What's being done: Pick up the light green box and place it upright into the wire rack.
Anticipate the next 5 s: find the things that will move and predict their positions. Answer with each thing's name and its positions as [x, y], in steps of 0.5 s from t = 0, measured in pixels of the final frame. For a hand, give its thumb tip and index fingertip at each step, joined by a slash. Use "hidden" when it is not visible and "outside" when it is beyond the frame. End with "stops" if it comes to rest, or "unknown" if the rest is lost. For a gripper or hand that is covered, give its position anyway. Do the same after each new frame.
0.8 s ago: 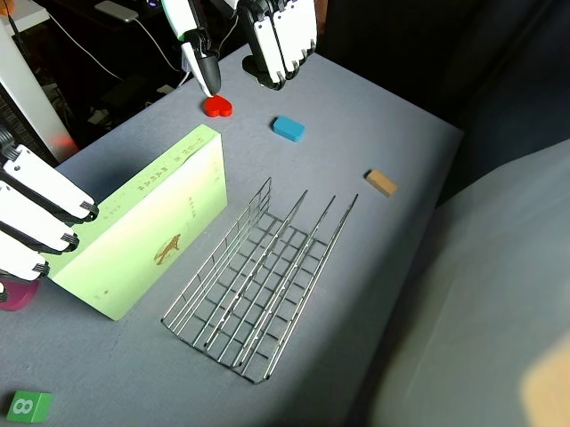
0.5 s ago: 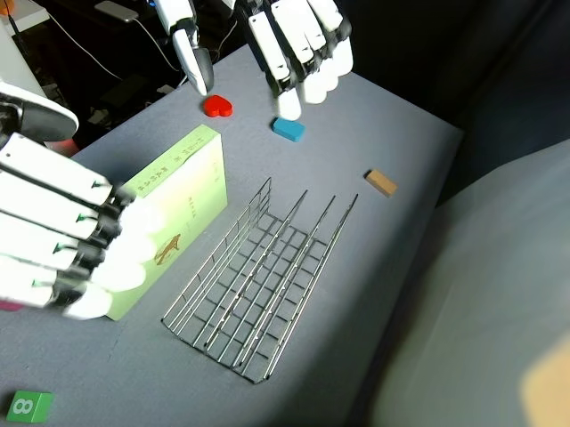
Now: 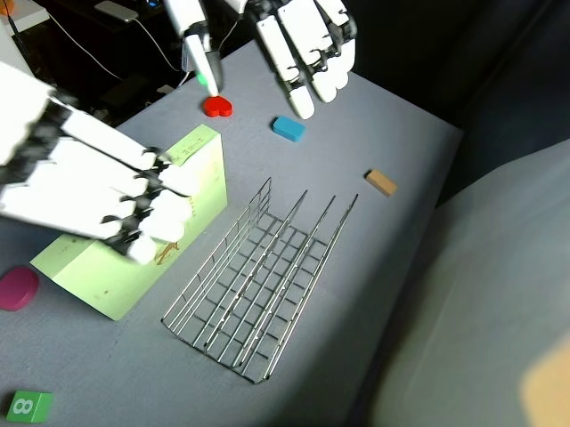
light green box: [137, 220] [137, 220] [137, 220] [137, 220] [137, 220] [127, 219] [112, 213] [108, 194] [152, 184] [204, 193] [228, 211]
left robot hand: [134, 160]/[198, 181] [134, 162]/[208, 181] [134, 164]/[219, 181] [132, 168]/[224, 185] [131, 176]/[218, 194] [134, 178]/[195, 195] [126, 167]/[178, 184] [118, 131]/[183, 145] [167, 111]/[242, 113] [216, 127]/[287, 131] [235, 157]/[298, 164]
right robot hand: [216, 95]/[307, 117] [237, 87]/[323, 107] [259, 78]/[338, 97] [274, 71]/[350, 88] [278, 68]/[354, 85] [278, 67]/[355, 84] [279, 67]/[355, 84] [278, 67]/[353, 84] [274, 67]/[350, 85] [271, 67]/[346, 85] [265, 68]/[341, 86]

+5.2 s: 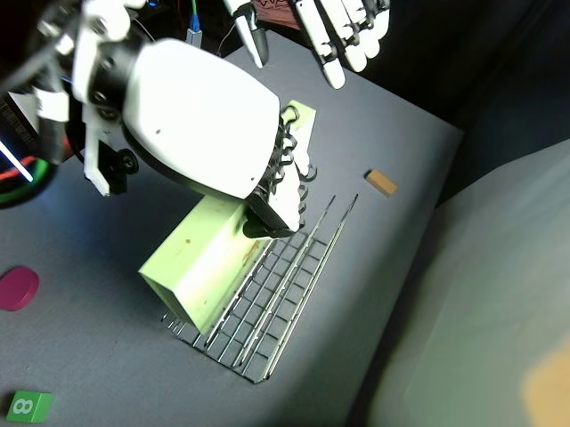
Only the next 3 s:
light green box: [233, 219] [238, 234] [238, 246] stops
left robot hand: [240, 169]/[301, 176] [244, 188]/[301, 200] [242, 201]/[298, 216] [238, 204]/[298, 222] [234, 203]/[301, 224] [227, 187]/[312, 211] [185, 175]/[274, 193]
right robot hand: [262, 68]/[338, 87] [258, 68]/[335, 88] [255, 69]/[332, 90] [252, 74]/[328, 97] [247, 82]/[323, 108] [244, 87]/[319, 115] [235, 92]/[312, 122]

